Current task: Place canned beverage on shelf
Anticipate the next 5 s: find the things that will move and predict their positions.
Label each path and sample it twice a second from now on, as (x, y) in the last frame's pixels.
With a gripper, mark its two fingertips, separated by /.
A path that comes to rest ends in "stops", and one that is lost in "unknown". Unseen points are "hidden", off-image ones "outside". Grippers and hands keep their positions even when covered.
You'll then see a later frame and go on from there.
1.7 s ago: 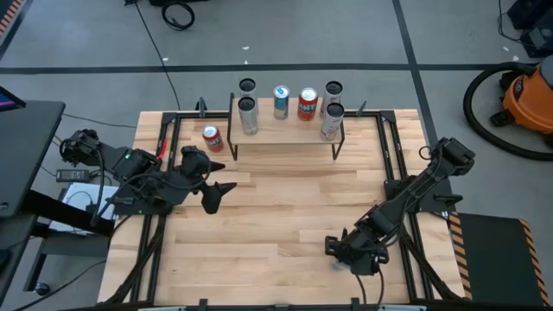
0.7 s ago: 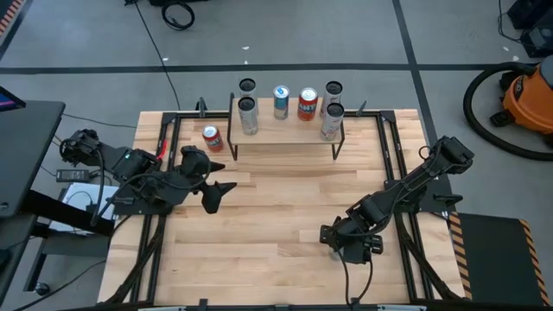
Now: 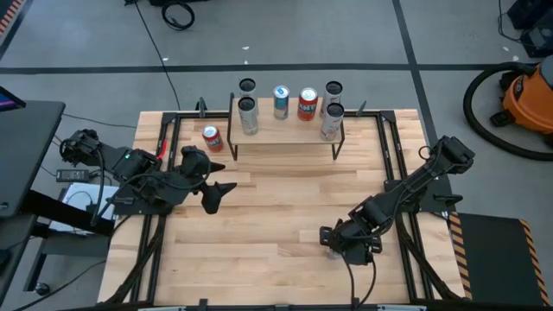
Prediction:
slim blue and silver can: (335, 250) (320, 221) (305, 193) (293, 166) (292, 147) (293, 134) (294, 143) (291, 155) (290, 156) (295, 170) (299, 186)
robot's left gripper: (225, 167)/(237, 184) (225, 167)/(237, 184) (226, 169)/(236, 187) (225, 169)/(236, 187) (227, 158)/(240, 173) (228, 145)/(241, 159) (227, 137)/(241, 152) (231, 139)/(242, 158) (244, 142)/(254, 161) (265, 151)/(271, 172) (272, 164)/(271, 187)
robot's right gripper: (349, 254)/(333, 251) (338, 241)/(323, 237) (317, 210)/(302, 203) (307, 170)/(294, 159) (303, 154)/(292, 142) (301, 137)/(291, 124) (301, 151)/(292, 137) (301, 162)/(290, 149) (299, 160)/(289, 146) (307, 175)/(295, 163) (314, 191)/(300, 179)

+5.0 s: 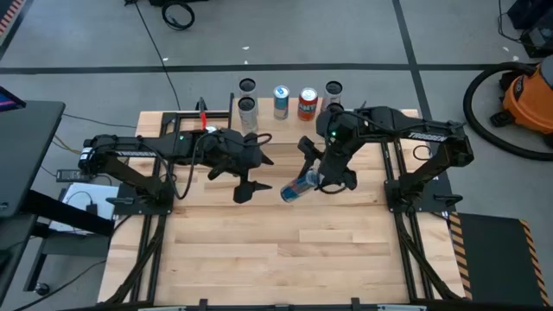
slim blue and silver can: (299, 186) (292, 187) (284, 188) (282, 188) stops
robot's left gripper: (272, 164)/(271, 187) (275, 166)/(275, 188) (276, 173)/(275, 194) (281, 184)/(278, 204) (284, 185)/(280, 206) (284, 179)/(283, 200) stops
robot's right gripper: (314, 191)/(300, 179) (305, 191)/(291, 180) (298, 194)/(285, 183) (295, 193)/(281, 183) stops

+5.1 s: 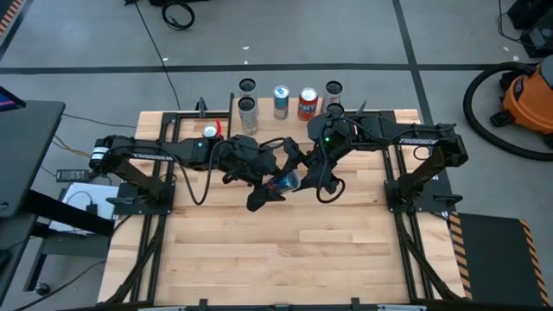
slim blue and silver can: (279, 185) (279, 185) (279, 185) (280, 184) (280, 184) (280, 182) (282, 180) (286, 170) (289, 161) (302, 161) (302, 147)
robot's left gripper: (286, 177)/(285, 198) (286, 176)/(285, 198) (286, 177)/(284, 198) (285, 182)/(284, 198) (285, 184)/(284, 198) (286, 185)/(284, 198) (287, 184)/(285, 197) (289, 173)/(289, 187) (294, 160)/(297, 174) (307, 159)/(310, 172) (307, 141)/(313, 154)
robot's right gripper: (292, 193)/(279, 181) (292, 193)/(279, 181) (291, 193)/(278, 181) (291, 192)/(278, 180) (291, 192)/(278, 180) (291, 192)/(277, 178) (292, 185)/(278, 169) (296, 172)/(285, 155) (306, 155)/(301, 132) (314, 146)/(312, 120) (316, 155)/(312, 130)

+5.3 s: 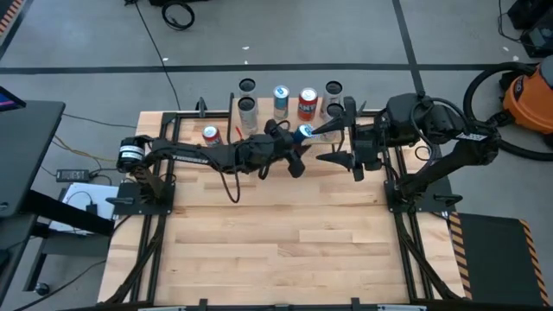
slim blue and silver can: (299, 137) (287, 131) (282, 128) (282, 129) (284, 130) (285, 130) (282, 127) (282, 126) (281, 124) stops
robot's left gripper: (303, 133)/(310, 144) (290, 125)/(298, 134) (289, 120)/(297, 129) (287, 115)/(295, 124) (284, 120)/(294, 128) (288, 116)/(299, 123) (283, 116)/(295, 121) (283, 117)/(295, 122) (283, 113)/(296, 119) stops

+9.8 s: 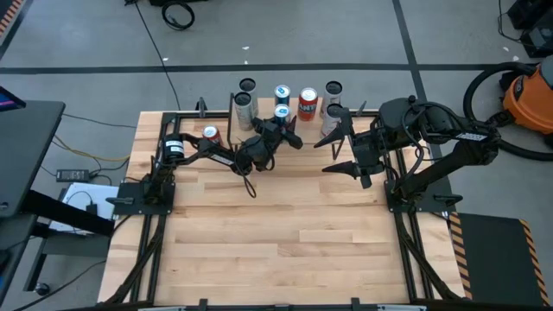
robot's left gripper: (284, 111)/(296, 116) (284, 112)/(296, 118) (283, 111)/(297, 118) (281, 110)/(296, 118) (280, 112)/(296, 120) (277, 114)/(294, 121) (274, 113)/(292, 119) (274, 113)/(292, 119) (274, 111)/(292, 117) (274, 109)/(292, 116) (270, 103)/(290, 110)

